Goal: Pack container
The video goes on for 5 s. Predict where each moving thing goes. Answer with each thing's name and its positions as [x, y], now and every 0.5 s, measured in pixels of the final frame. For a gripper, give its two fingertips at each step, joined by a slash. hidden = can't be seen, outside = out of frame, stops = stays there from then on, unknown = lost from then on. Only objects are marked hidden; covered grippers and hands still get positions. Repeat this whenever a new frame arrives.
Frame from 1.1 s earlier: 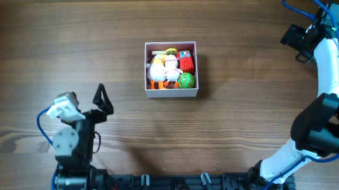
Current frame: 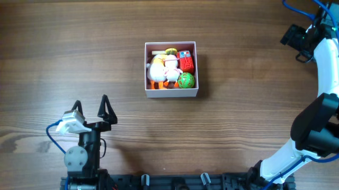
robot's right gripper: [287, 39]/[311, 52] [287, 39]/[311, 52] [287, 39]/[311, 52] [287, 39]/[311, 52] [287, 39]/[311, 52] [287, 39]/[311, 52] [287, 39]/[311, 52] [291, 17]/[320, 30] [323, 22]/outside [282, 74]/[321, 79] [261, 88]/[295, 89]

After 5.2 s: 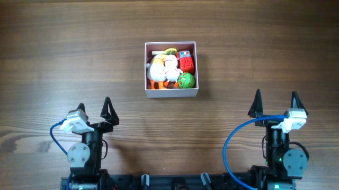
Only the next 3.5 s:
robot's right gripper: [259, 90]/[292, 92] [253, 93]/[284, 95] [248, 96]/[278, 96] stops

